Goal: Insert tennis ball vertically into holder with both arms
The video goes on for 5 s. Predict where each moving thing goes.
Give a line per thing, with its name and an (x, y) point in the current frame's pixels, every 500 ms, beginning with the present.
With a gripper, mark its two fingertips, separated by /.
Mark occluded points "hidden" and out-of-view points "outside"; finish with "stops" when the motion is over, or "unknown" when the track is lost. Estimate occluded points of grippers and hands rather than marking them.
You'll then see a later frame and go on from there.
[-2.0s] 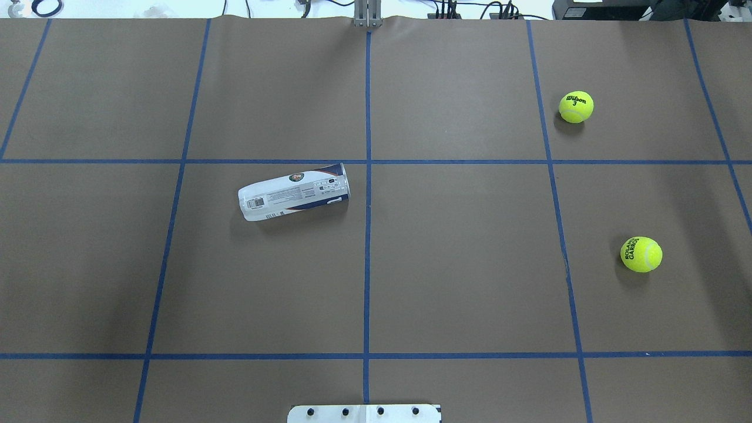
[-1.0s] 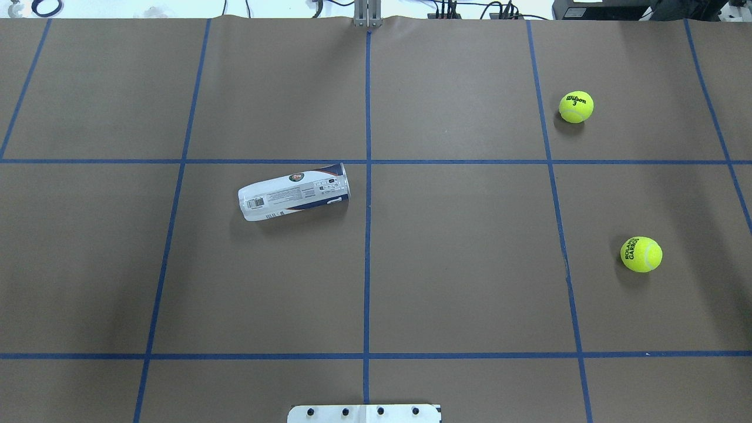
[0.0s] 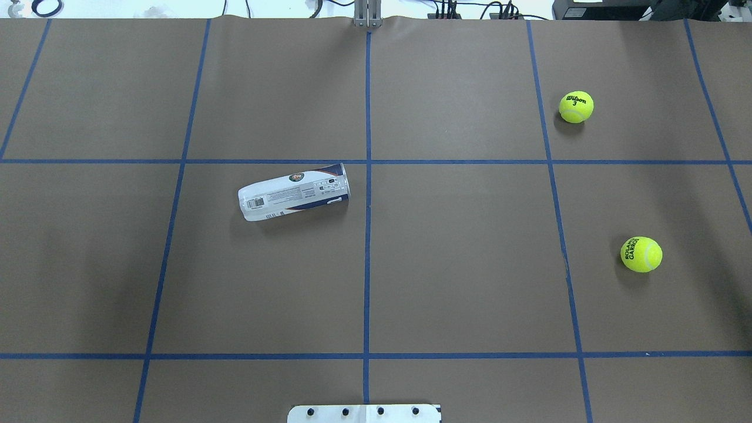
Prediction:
robot's left gripper: outside outside (28, 52)/(60, 81) (185, 62)/(206, 97) (282, 122)/(297, 161) (317, 142)/(330, 184) (327, 148)/(337, 188) (331, 160)/(340, 199) (331, 163)/(339, 202) (334, 173)/(342, 211) (336, 174)/(344, 212)

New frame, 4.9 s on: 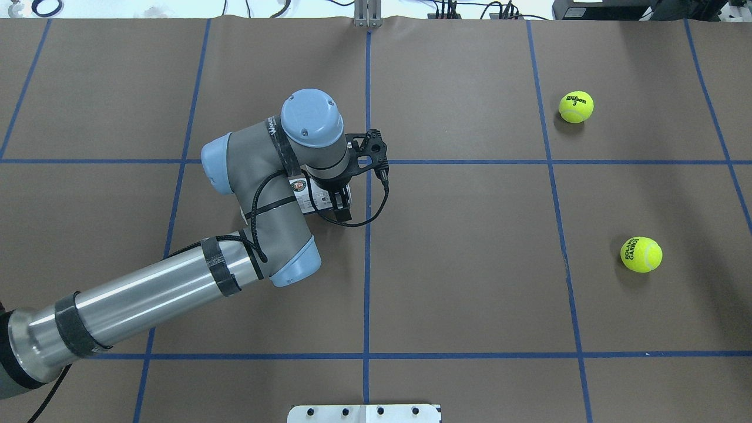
clear tennis ball can: (295, 196) (295, 196) (295, 195) (307, 183) (349, 154) (387, 127) (403, 117) (401, 134) (392, 159) (382, 174) (378, 183)
robot's left gripper: (335, 174)/(343, 212) (339, 175)/(347, 212) (340, 174)/(346, 206) (351, 161)/(357, 193) (385, 113)/(394, 149) (434, 76)/(451, 115) (445, 53)/(466, 91) (413, 67)/(432, 105) (401, 109)/(420, 146) (389, 128)/(407, 164) (387, 142)/(404, 179)

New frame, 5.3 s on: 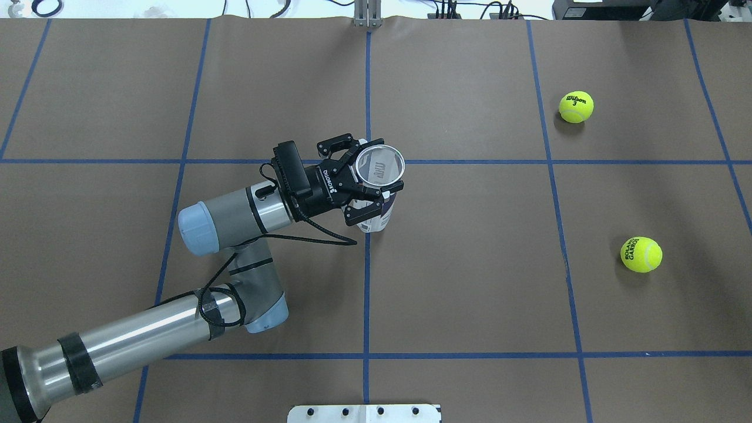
yellow Roland Garros tennis ball: (640, 254) (640, 254) (640, 254) (640, 254) (640, 254) (640, 254) (640, 254) (640, 254) (622, 241) (589, 217) (538, 182)
robot's right gripper: outside (710, 135)/outside (661, 183)/(716, 187) (659, 228)/(708, 228) (639, 246)/(685, 245) (631, 256)/(676, 254) (624, 259)/(668, 256) (625, 259)/(658, 257) (613, 254)/(643, 251) (574, 226)/(604, 225) (517, 187)/(552, 189)

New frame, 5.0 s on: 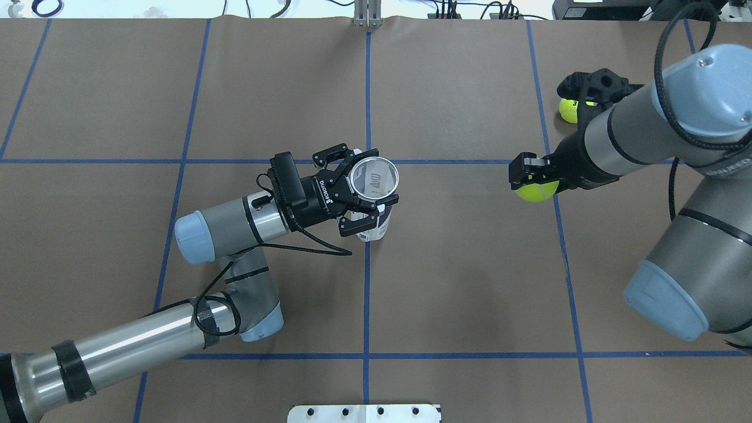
yellow Roland Garros tennis ball: (536, 181) (506, 171) (473, 168) (443, 169) (408, 157) (383, 154) (374, 165) (370, 201) (370, 217) stops
robot's right gripper: (515, 185)/(550, 188) (482, 172)/(521, 179) (446, 169)/(487, 178) (417, 171)/(459, 181) (384, 157)/(426, 168) (358, 155)/(400, 164) (354, 164)/(394, 172) (344, 163)/(399, 173) (341, 162)/(398, 172) (362, 154)/(419, 162) (451, 123)/(506, 119)

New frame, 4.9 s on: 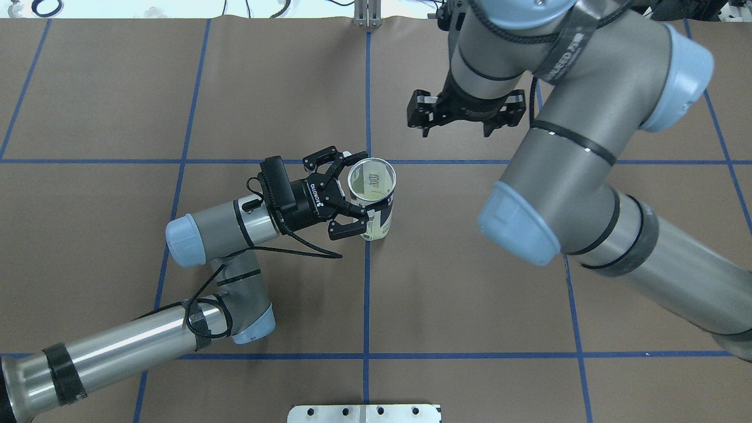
yellow Wilson tennis ball: hidden (576, 107) (576, 107) (576, 107) (576, 107) (577, 106) (569, 101) (528, 92) (471, 108) (437, 138) (404, 169)
robot's right gripper: (426, 132)/(481, 132) (525, 90)/(578, 80) (557, 67)/(599, 58) (565, 82)/(603, 74) (555, 100)/(592, 92) (558, 112)/(594, 104) (551, 105)/(577, 100) (506, 92)/(533, 93) (450, 105)/(483, 109) (376, 119)/(413, 129) (345, 159)/(387, 168)

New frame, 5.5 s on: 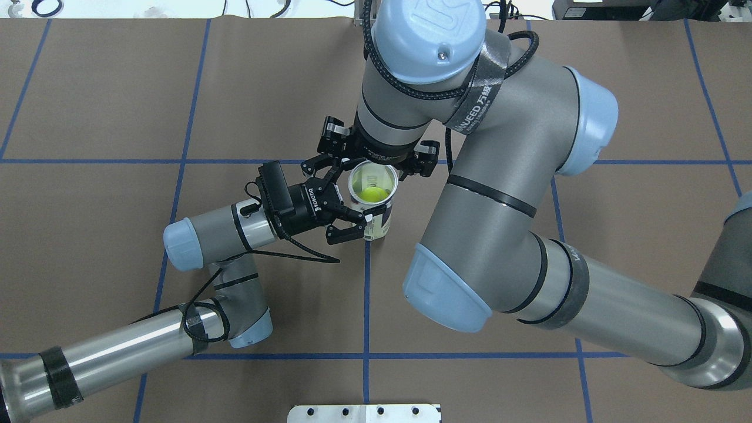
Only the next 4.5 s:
robot's left gripper: (367, 161)/(386, 206) (367, 161)/(386, 206) (370, 158)/(389, 203) (375, 149)/(395, 198) (356, 118)/(378, 167) (246, 61)/(273, 102) (126, 19)/(160, 55) outside/(35, 15) outside outside
robot's right gripper: (343, 163)/(397, 175) (344, 161)/(402, 173) (398, 136)/(454, 141) (497, 99)/(550, 94) (580, 73)/(631, 65) (665, 74)/(711, 62) (722, 87)/outside (735, 93)/outside stops

